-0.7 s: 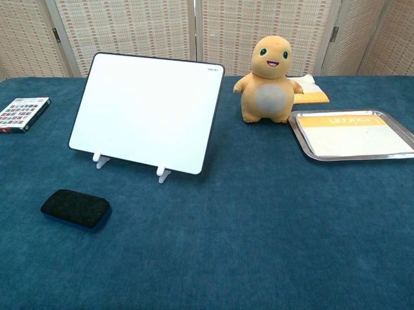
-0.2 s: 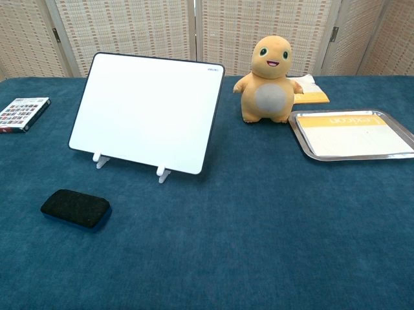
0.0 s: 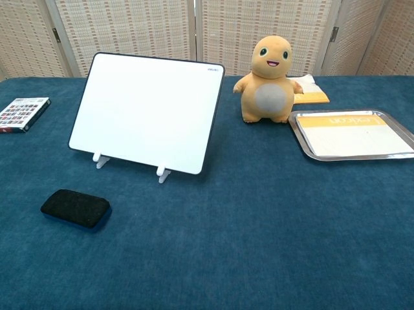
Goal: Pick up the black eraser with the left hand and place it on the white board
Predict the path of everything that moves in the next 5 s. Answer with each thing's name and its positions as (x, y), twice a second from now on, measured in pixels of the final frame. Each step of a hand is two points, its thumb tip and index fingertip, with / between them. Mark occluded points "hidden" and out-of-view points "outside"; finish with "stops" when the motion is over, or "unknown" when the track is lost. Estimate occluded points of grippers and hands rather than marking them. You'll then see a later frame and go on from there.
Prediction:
black eraser: (76, 210) (76, 210) (76, 210) (76, 210) (76, 210) (76, 210) (68, 186) (83, 130) (113, 92) (136, 98) (143, 105)
left hand: outside outside (50, 221)/(75, 189) (63, 223)/(88, 192) (67, 221)/(93, 189) (69, 220)/(88, 193) (62, 197)/(76, 171) (79, 144)/(86, 115) (112, 107)/(114, 77) (135, 110)/(138, 83) (143, 117)/(146, 91)

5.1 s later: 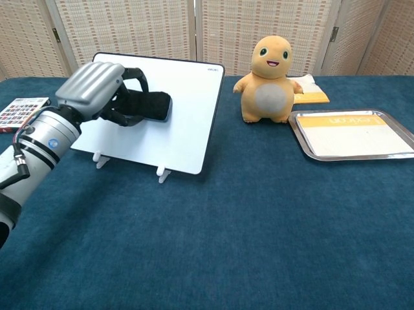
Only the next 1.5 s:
left hand: (142, 117)/(146, 92) (144, 120)/(151, 90) (108, 123)/(119, 80) outside

